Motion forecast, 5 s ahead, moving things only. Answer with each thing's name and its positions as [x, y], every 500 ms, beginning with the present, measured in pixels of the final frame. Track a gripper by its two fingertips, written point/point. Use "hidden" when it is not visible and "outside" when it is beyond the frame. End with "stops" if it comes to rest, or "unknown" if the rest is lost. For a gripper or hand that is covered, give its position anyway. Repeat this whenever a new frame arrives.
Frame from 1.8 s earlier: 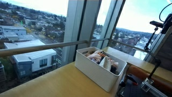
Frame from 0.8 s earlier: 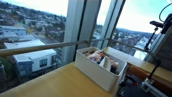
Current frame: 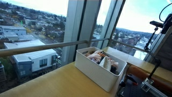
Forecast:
peach printed T-shirt: [100, 58] [100, 58] [100, 58] [100, 58] [100, 58] [100, 58] [100, 58] [100, 57] [103, 47] [105, 39] hidden
black garment: [107, 64] [107, 64] [107, 64] [107, 64] [107, 64] [107, 64] [107, 65] [106, 64] [105, 56] [105, 47] [106, 36]
white lace cloth: [105, 64] [105, 64] [105, 64] [105, 64] [105, 64] [105, 65] [105, 66] [104, 67] [104, 64] [104, 63] [104, 68]
gripper: [163, 33]/outside [156, 31]/[165, 33] [134, 26]/[139, 26] [122, 30]/[124, 32] [115, 41]/[115, 45] [112, 51]/[110, 55] [106, 60]/[105, 64] [103, 65]/[102, 68] [104, 57]/[103, 58] [109, 31]/[108, 30] outside

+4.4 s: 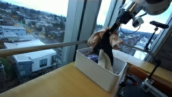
peach printed T-shirt: [105, 39] hidden hidden hidden hidden hidden hidden hidden hidden [93, 21] [95, 57]
black garment: [105, 49] [106, 38] [106, 29] [96, 39] [75, 51] hidden hidden [73, 38] [65, 53] [78, 58] [84, 76]
white lace cloth: [105, 62] [104, 67] [103, 71] [103, 71] [103, 71] [103, 71] [103, 71] [103, 71] [103, 71] [103, 71] hidden
gripper: [107, 37]/[107, 37] outside outside outside outside outside outside outside outside [94, 16]/[95, 15] [97, 53]/[98, 55]

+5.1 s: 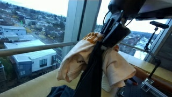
peach printed T-shirt: [95, 61] [81, 70] [67, 79] [58, 87] stops
black garment: [85, 78] [74, 82] [63, 86] [58, 94] stops
gripper: [96, 52]/[97, 55] [84, 52]/[84, 54] [72, 60]/[71, 65] [75, 49]/[72, 58] [92, 36]/[90, 41] [102, 41]/[100, 45] [107, 45]/[106, 49] [107, 52]/[105, 56] [104, 56]/[103, 61] [103, 63]/[101, 68] [101, 69]/[99, 74]

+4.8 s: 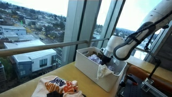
purple checkered garment: [101, 64] [101, 63] [101, 62] [99, 58] [94, 43] [89, 28] [80, 27] [68, 38] [56, 48] [61, 71] [64, 83]
brown plush toy: [100, 56] hidden hidden hidden hidden [100, 60] stops
gripper: [102, 67]/[100, 72] [100, 70]/[99, 73] [99, 68]/[99, 68] [102, 59]/[102, 59] [104, 36]/[104, 37] [103, 1]/[103, 1] outside outside [58, 19]/[56, 20] [74, 43]/[73, 45] [89, 39]/[88, 46]

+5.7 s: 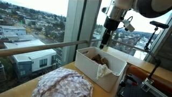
pink and cream garment: [96, 67] [96, 67] [96, 67] [96, 67] [96, 67] [96, 68] [96, 67] [96, 62] [92, 57] [74, 54] [57, 52]
gripper: [103, 42]/[101, 48] [105, 42]/[102, 46] [104, 45]/[101, 49] [101, 54]/[99, 58] [100, 60]/[97, 65] [100, 66]/[97, 70] [99, 67]/[98, 69] [99, 64]/[98, 64] [98, 48]/[98, 49] [96, 23]/[95, 23] [81, 2]/[80, 2]

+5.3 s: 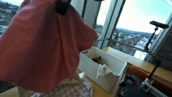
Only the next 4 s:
white lace cloth: [103, 71] [103, 71] [103, 71] [103, 71] [103, 71] [103, 71] [103, 71] [103, 70] [107, 70]
pink and cream garment: [46, 50] [60, 61] [61, 81] [60, 81] stops
gripper: [61, 11]/[60, 12] [69, 33]/[68, 34] [79, 41]/[77, 46] [93, 40]/[89, 45] [103, 48]/[100, 53] [110, 58]/[107, 63] [113, 69]/[112, 75] [110, 75]/[108, 82] [110, 79]/[109, 85]

